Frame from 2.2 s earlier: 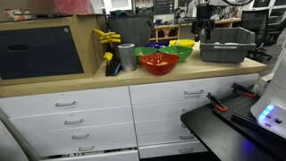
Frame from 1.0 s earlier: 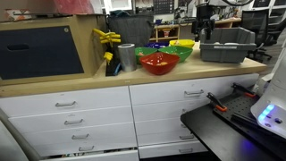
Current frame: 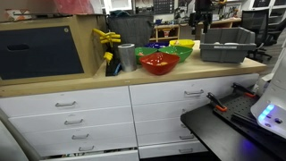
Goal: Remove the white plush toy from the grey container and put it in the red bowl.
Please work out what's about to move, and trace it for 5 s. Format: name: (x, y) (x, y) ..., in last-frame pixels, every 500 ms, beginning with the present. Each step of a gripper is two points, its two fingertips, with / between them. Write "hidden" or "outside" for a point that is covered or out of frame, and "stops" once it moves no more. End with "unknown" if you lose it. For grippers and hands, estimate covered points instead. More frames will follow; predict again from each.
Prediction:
gripper: (204, 33)/(194, 35) (206, 23)/(195, 24) (216, 17)/(204, 19) (221, 21)/(209, 22) (221, 26)/(209, 28) (221, 26)/(209, 28) (222, 26)/(210, 29) (230, 28)/(218, 31) (228, 36)/(216, 39) (225, 40)/(213, 43) (224, 38)/(213, 41)

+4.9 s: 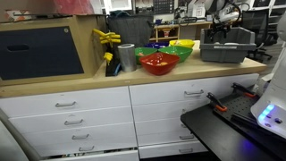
white plush toy: (218, 46) (218, 46) (218, 46) (218, 46) (218, 45) (219, 42) (223, 36) (223, 31) (222, 30) (220, 28) (215, 27)
gripper: (225, 38)/(213, 41) (224, 40)/(212, 43) (223, 41)/(212, 44) (221, 44)/(214, 46) (217, 45)/(215, 45) (218, 41)/(216, 41) (221, 35)/(220, 36) (222, 30)/(221, 31) (216, 32)/(215, 32) (218, 27)/(216, 28) (213, 26)/(212, 27)

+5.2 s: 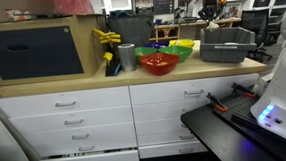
white plush toy: (213, 26) (212, 26) (205, 31) (195, 38) (185, 45) (177, 49) (169, 53) (164, 55) (158, 60) (155, 63) (155, 63)
gripper: (211, 27)/(209, 27) (210, 27)/(208, 27) (204, 29)/(202, 29) (192, 34)/(190, 33) (183, 45)/(182, 45) (172, 50)/(171, 50) (167, 53)/(165, 53) (161, 55)/(160, 54) (165, 54)/(157, 53) (171, 46)/(159, 43) (180, 39)/(168, 35)

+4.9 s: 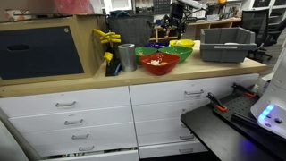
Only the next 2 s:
gripper: (178, 40)/(165, 37) (186, 31)/(174, 28) (192, 21)/(179, 21) (193, 15)/(181, 14) (196, 9)/(186, 10)

